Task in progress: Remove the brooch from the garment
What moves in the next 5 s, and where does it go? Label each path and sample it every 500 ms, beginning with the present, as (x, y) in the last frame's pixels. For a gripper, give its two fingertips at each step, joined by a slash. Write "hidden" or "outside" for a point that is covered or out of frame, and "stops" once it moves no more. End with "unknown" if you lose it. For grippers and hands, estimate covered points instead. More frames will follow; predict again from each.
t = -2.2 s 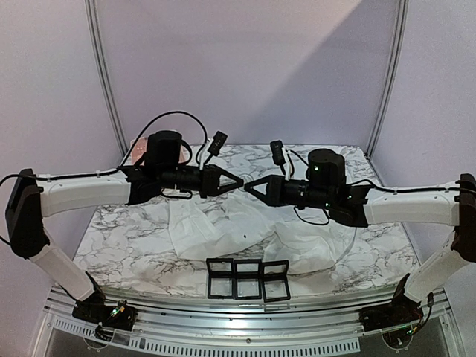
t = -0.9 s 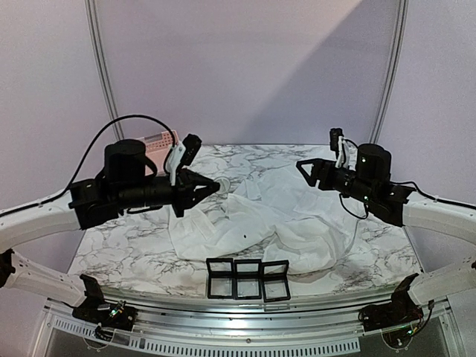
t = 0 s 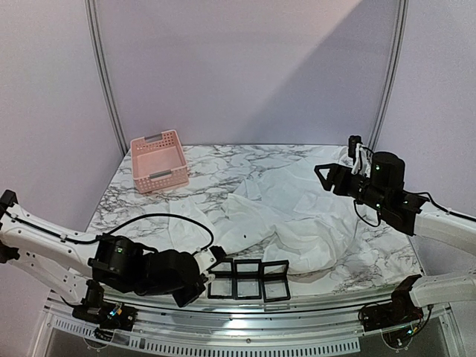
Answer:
robot's left gripper: (205, 279)/(206, 281) (210, 280)/(211, 282) (214, 277)/(215, 278) (214, 275)/(215, 277) (212, 273)/(213, 275) (212, 272)/(213, 275) (213, 273)/(215, 276) (213, 274)/(216, 280) (216, 275)/(222, 286) (209, 246)/(225, 272) (206, 194)/(229, 204)
robot's right gripper: (316, 168)/(332, 171) (316, 167)/(332, 171) (317, 167)/(333, 171) (317, 167)/(333, 171) (318, 167)/(335, 171) (319, 167)/(335, 171) (319, 167)/(335, 171) (320, 168)/(336, 173) (320, 168)/(336, 173) (320, 171)/(337, 176) (312, 183)/(330, 184)

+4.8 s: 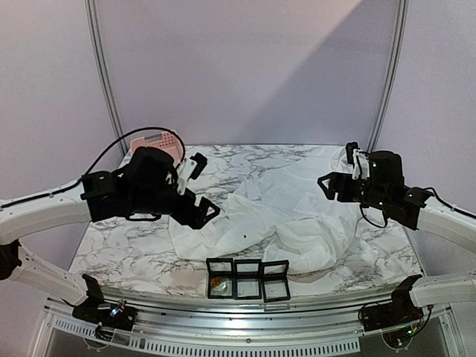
white shirt: (275, 216) (275, 216) (274, 217) (270, 218) (269, 218) (268, 219) (267, 219) (264, 217) stops
round dark blue brooch: hidden hidden hidden hidden hidden (257, 223) (257, 225) (251, 219) hidden (248, 213) (248, 213)
small silver jeweled brooch: hidden hidden hidden hidden hidden (253, 227) (250, 227) (244, 218) hidden (242, 213) (242, 213)
robot's left gripper: (196, 198)/(219, 212) (230, 197)/(250, 203) (228, 196)/(248, 201) (221, 194)/(242, 198) (218, 206)/(240, 208) (224, 215)/(235, 215) (227, 223)/(228, 223) (222, 216)/(222, 216) (221, 191)/(229, 190) (195, 203)/(218, 203) (174, 228)/(199, 228)
robot's right gripper: (319, 180)/(339, 182) (288, 197)/(301, 197) (269, 210)/(281, 209) (251, 226)/(252, 226) (245, 221)/(258, 214) (273, 201)/(289, 197) (281, 229)/(291, 227) (283, 227)/(295, 225) (289, 202)/(310, 199) (315, 193)/(337, 191) (317, 197)/(337, 195)

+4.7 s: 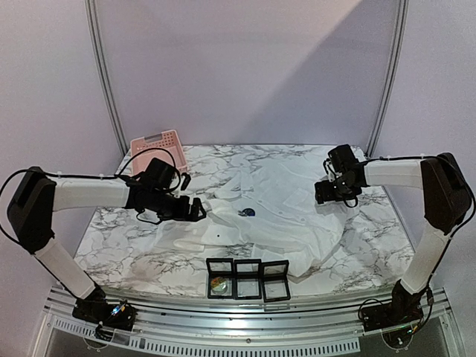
round dark blue brooch: (248, 213) (248, 213) (248, 213) (250, 212) (259, 206) (262, 205) (262, 205) (262, 205) hidden hidden hidden
small silver jeweled brooch: (242, 213) (242, 213) (242, 213) (243, 213) (252, 210) (254, 210) (254, 210) (254, 210) hidden hidden hidden
robot's left gripper: (182, 215)/(206, 215) (174, 233)/(198, 233) (177, 233)/(199, 234) (189, 237)/(191, 237) (190, 237)/(190, 237) (177, 239)/(197, 238) (152, 166)/(179, 165) (146, 157)/(174, 158) (150, 160)/(177, 162) stops
robot's right gripper: (317, 197)/(338, 194) (318, 199)/(334, 197) (318, 202)/(330, 201) (323, 201)/(326, 200) (337, 198)/(338, 198) (334, 196)/(347, 197) (281, 188)/(298, 183) (254, 203)/(269, 199) (249, 211)/(262, 208) stops

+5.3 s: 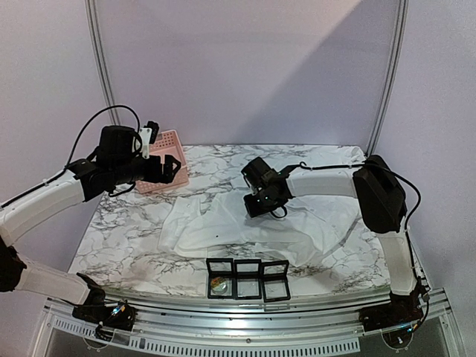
round dark blue brooch: hidden hidden (255, 208) hidden hidden hidden (248, 216) hidden hidden hidden (247, 214)
robot's left gripper: (154, 162)/(180, 165) (176, 173)/(199, 181) (203, 189)/(220, 200) (220, 193)/(235, 204) (225, 201)/(238, 210) (223, 198)/(237, 202) (189, 160)/(207, 162) (203, 196)/(222, 197) (211, 216)/(227, 218) (219, 224)/(224, 224) (220, 224)/(220, 224)
robot's right gripper: (248, 212)/(259, 209) (245, 215)/(255, 214) (255, 213)/(261, 214) (252, 208)/(255, 208) (248, 201)/(251, 201) (240, 205)/(247, 203) (235, 205)/(248, 200) (240, 222)/(252, 218) (239, 223)/(249, 220) (242, 218)/(242, 218) (246, 217)/(253, 216)

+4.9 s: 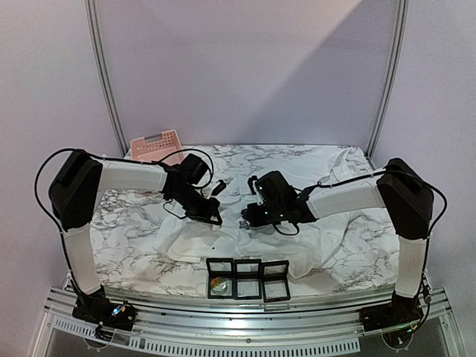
robot's left gripper: (220, 223)/(221, 224) (220, 224)/(220, 224) (220, 224)/(220, 224) (220, 223)/(220, 223) (220, 214)/(221, 214) (218, 215)/(219, 215) (217, 220)/(217, 220) (217, 219)/(218, 219) (217, 219)/(217, 219) (216, 219)/(217, 219) (201, 203)/(220, 205)
robot's right gripper: (246, 216)/(251, 216) (242, 227)/(256, 222) (238, 228)/(251, 222) (241, 225)/(250, 222) (246, 217)/(252, 216) (234, 211)/(246, 209) (233, 224)/(248, 219) (237, 220)/(246, 217) (240, 219)/(244, 218) (245, 218)/(254, 215) (247, 215)/(264, 210)

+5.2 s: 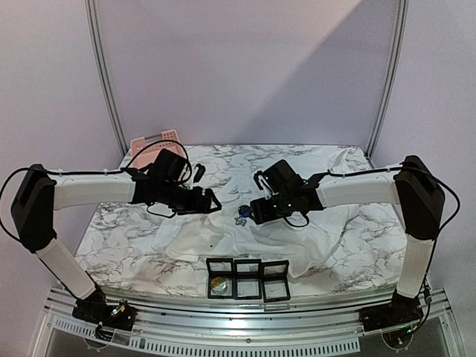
white shirt: (264, 216) (264, 216) (265, 216) (268, 214) (272, 210) (272, 210) (271, 210) (270, 211) (269, 211) (267, 215) (266, 216)
round dark blue brooch: (245, 211) (245, 211) (245, 211) (252, 202) (263, 187) (261, 188) (258, 189) (256, 190) (251, 194) (244, 212) (243, 216)
robot's left gripper: (202, 210)/(221, 208) (210, 226)/(230, 215) (226, 228)/(229, 226) (247, 198)/(247, 198) (252, 192)/(252, 192) (249, 194)/(250, 194) (249, 193)/(249, 193) (248, 193)/(248, 193) (244, 196)/(244, 196) (232, 204)/(237, 205) (222, 213)/(232, 214)
robot's right gripper: (250, 215)/(268, 210) (249, 213)/(267, 209) (250, 214)/(267, 210) (249, 208)/(266, 204) (261, 203)/(275, 202) (258, 187)/(270, 186) (250, 197)/(260, 196) (252, 197)/(253, 196) (256, 196)/(256, 196) (257, 205)/(258, 205) (250, 208)/(257, 206)

